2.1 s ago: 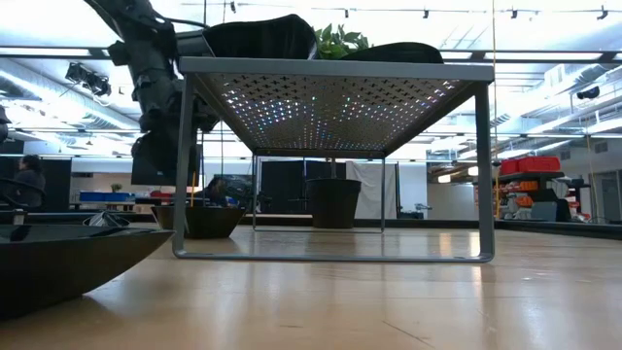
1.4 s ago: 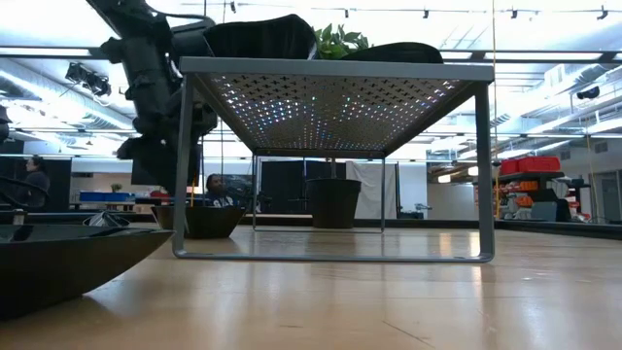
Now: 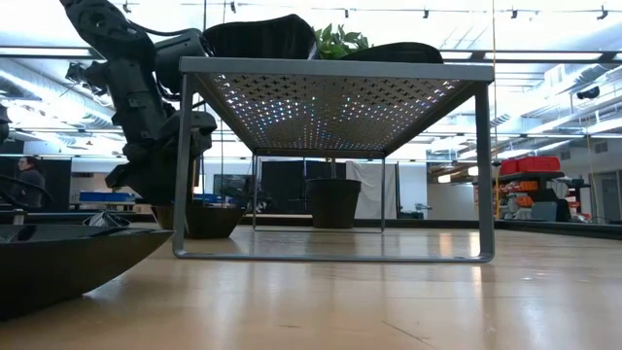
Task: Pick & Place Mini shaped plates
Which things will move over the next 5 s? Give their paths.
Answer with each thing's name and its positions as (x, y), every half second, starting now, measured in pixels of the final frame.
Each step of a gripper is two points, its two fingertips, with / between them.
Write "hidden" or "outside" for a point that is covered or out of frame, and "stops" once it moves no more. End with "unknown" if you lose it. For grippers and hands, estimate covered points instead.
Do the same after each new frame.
black square mini bowl: (198, 222) (198, 222) (200, 222) (199, 201) (190, 152) (203, 96) (221, 40) (241, 6) (263, 4) (271, 10) (269, 19)
robot's left gripper: (173, 220)/(188, 211) (177, 217)/(184, 213) (181, 215)/(182, 215) (182, 194)/(183, 193) (172, 147)/(172, 147) (196, 57)/(196, 56) (211, 20)/(211, 19) (221, 10)/(222, 10) (227, 13)/(227, 13) (237, 15)/(237, 14) (233, 33)/(234, 32)

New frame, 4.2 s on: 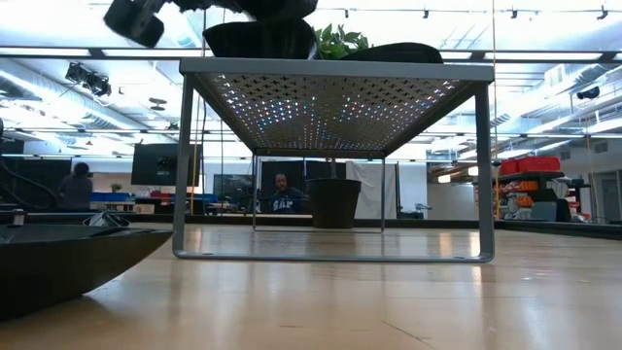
black square mini bowl: (271, 3) (270, 13) (268, 23) (265, 32) stops
robot's left gripper: (238, 8)/(238, 8) (238, 19)/(238, 18) (237, 30)/(237, 30) (231, 35)/(243, 21) (223, 34)/(240, 10) (175, 78)/(190, 63) (142, 138)/(159, 129) (98, 178)/(122, 174) (80, 196)/(104, 193) (86, 212)/(110, 209) (91, 218)/(115, 216)

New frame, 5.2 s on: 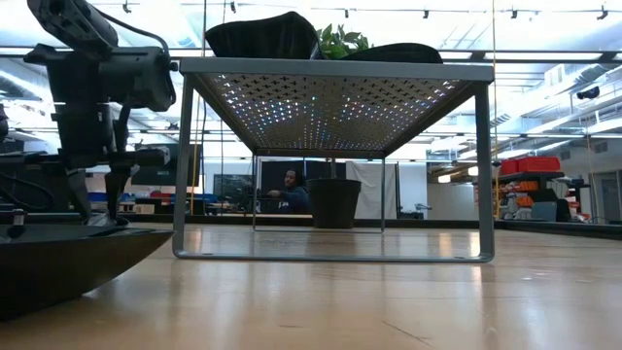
small glossy black dish: (106, 225) (106, 225) (109, 226) (119, 219) (155, 165) hidden hidden hidden hidden hidden hidden
robot's left gripper: (92, 221)/(115, 219) (94, 223)/(110, 221) (102, 222)/(103, 222) (106, 218)/(106, 218) (150, 174)/(150, 174) (205, 97)/(205, 97) (246, 68)/(246, 68) (288, 57)/(288, 57) (296, 62)/(296, 62) (299, 77)/(299, 78) (302, 93)/(301, 94)

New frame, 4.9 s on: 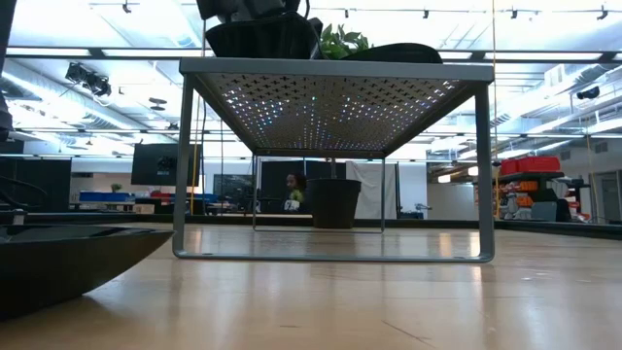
robot's left gripper: (301, 93)/(301, 93) (302, 98)/(301, 98) (302, 100)/(300, 100) (305, 96)/(297, 99) (265, 73)/(257, 72) (203, 80)/(196, 75) (140, 127)/(139, 119) (62, 152)/(57, 133) (37, 169)/(54, 152) (12, 212)/(36, 205) (18, 246)/(46, 241)

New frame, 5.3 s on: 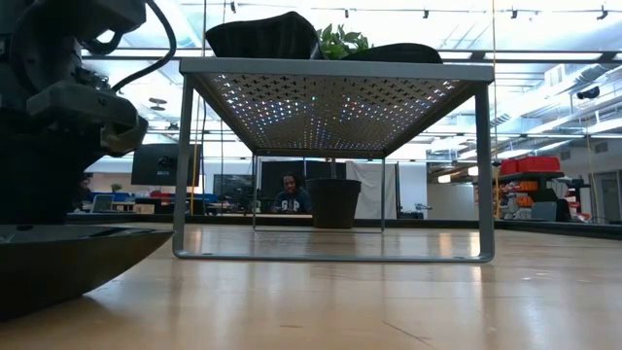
shallow black mini plate: hidden hidden hidden (32, 221) (44, 177) hidden hidden hidden hidden hidden hidden
robot's left gripper: (21, 247)/(47, 242) (28, 247)/(38, 245) (31, 240)/(36, 239) (17, 231)/(19, 230) (40, 173)/(41, 172) (48, 82)/(48, 82) (172, 27)/(173, 26) (281, 33)/(281, 33) (316, 22)/(316, 21) (348, 71)/(348, 71) (351, 99)/(352, 98)

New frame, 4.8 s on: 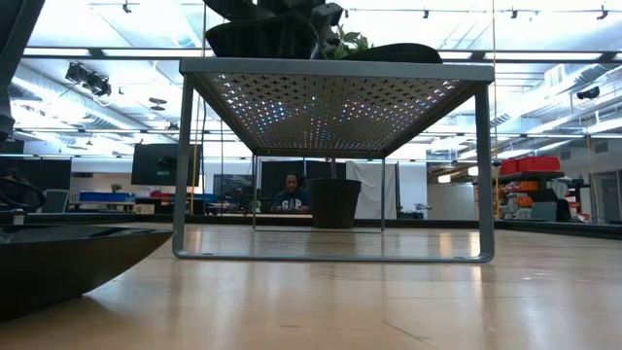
robot's left gripper: (351, 92)/(352, 92) (356, 108)/(356, 106) (357, 115)/(357, 114) (356, 117)/(359, 111) (353, 111)/(357, 102) (333, 105)/(337, 96) (270, 85)/(273, 78) (200, 99)/(200, 92) (151, 110)/(139, 105) (122, 105)/(103, 100) (41, 149)/(18, 144)

